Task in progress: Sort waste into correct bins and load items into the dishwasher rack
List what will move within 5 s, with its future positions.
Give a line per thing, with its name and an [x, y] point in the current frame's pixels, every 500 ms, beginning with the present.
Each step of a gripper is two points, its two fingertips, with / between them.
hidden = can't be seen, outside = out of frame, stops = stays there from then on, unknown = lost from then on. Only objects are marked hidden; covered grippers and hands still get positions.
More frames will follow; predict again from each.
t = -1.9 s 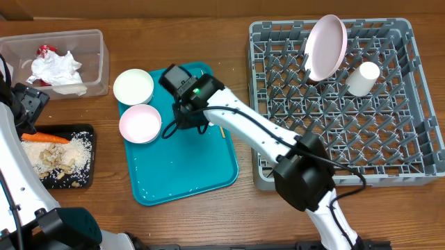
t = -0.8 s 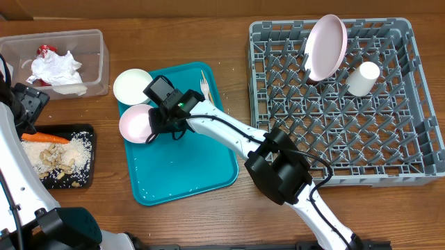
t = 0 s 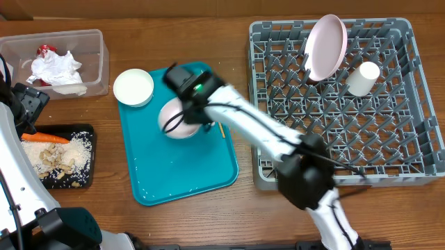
pink bowl: [179, 118] [277, 83] hidden [408, 116] [396, 111] [380, 111] [360, 121] [347, 134] [348, 132] [343, 133] [340, 133]
robot's right gripper: [206, 114]/[206, 114] [326, 76]/[326, 76] [408, 111]/[408, 111] [420, 129]/[420, 129] [406, 126]/[407, 126] [386, 123]/[388, 124] [356, 124]/[371, 128] [346, 95]/[381, 111] [372, 128]/[377, 131] [342, 131]/[345, 134] [302, 98]/[314, 107]

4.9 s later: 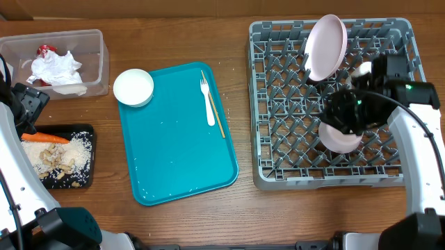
wooden chopstick: [213, 104] [213, 104] [213, 104] [213, 104] [213, 104] [213, 104] [208, 106] [203, 112] [203, 116] stops
robot's right gripper: [317, 115]/[321, 118] [207, 80]/[233, 82] [169, 105]/[191, 107] [192, 100]/[221, 96] [198, 105]/[219, 100] [196, 108]/[214, 104] [199, 113]/[211, 110] [195, 120]/[204, 117] [206, 123]/[207, 123] [205, 117]/[206, 117] [266, 67]/[268, 67]

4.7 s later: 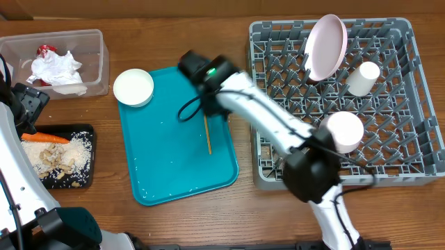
wooden chopstick: [205, 118] [205, 118] [205, 118] [205, 118] [205, 118] [205, 118] [200, 119] [229, 93] [245, 90] [261, 88] [267, 87]
robot's right gripper: [227, 104]/[229, 104] [270, 66]/[271, 66] [258, 77]/[276, 75] [221, 82]/[245, 78] [199, 117]/[214, 114] [197, 125]/[209, 121] [204, 126]/[205, 126] [229, 89]/[229, 89] [262, 70]/[268, 69] [250, 78]/[270, 76] [239, 87]/[276, 88]

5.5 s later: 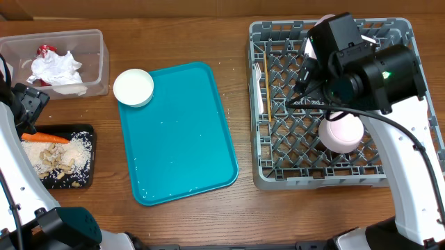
white bowl: [133, 87] [133, 87] [133, 87] [133, 87] [134, 89] [135, 91] [156, 101] [184, 115] [186, 122] stops
robot's left gripper: [14, 147]/[36, 110] [11, 142]/[33, 105] [60, 100]/[81, 68] [121, 71]/[151, 67] [133, 87]/[156, 89] [141, 100]/[153, 101] [161, 106]/[161, 106] [199, 126]/[204, 128] [185, 111]/[218, 119] [74, 92]/[108, 68] [24, 118]/[52, 85]
robot's right gripper: [307, 83]/[350, 98] [301, 84]/[343, 100] [301, 84]/[343, 100] [301, 84]/[343, 100] [301, 84]/[343, 100] [301, 84]/[343, 100] [301, 84]/[343, 100] [301, 84]/[343, 100] [301, 84]/[343, 100] [298, 75]/[339, 92] [217, 68]/[255, 68]

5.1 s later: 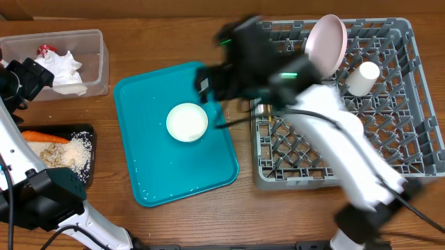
white bowl: [187, 122] [187, 122] hidden [216, 120] [286, 87] [357, 54] [395, 106] [387, 109] [368, 109] [348, 111] [346, 112]
robot's right gripper: [195, 89]/[232, 82] [171, 141]/[195, 123] [175, 141]/[184, 133] [185, 131]/[185, 131] [280, 47]/[281, 47] [356, 43]/[356, 43] [419, 97]/[419, 98] [390, 99]/[390, 100] [375, 90]/[375, 91] [386, 90]/[385, 91] [368, 92]/[374, 103]

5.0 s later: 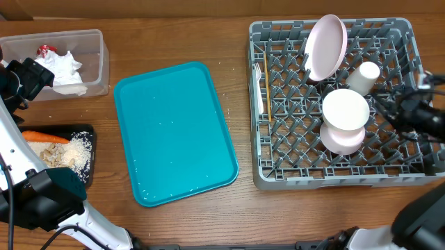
white bowl: [346, 112] [355, 119] [363, 120] [363, 120] [362, 120] [362, 119] [373, 110] hidden hidden hidden hidden
robot's right gripper: [368, 92]/[374, 103] [347, 105]/[374, 125] [364, 102]/[391, 124] [373, 110]/[402, 135] [374, 121]/[392, 139] [375, 123]/[386, 135] [393, 125]/[393, 125] outside outside outside [440, 144]/[443, 147]

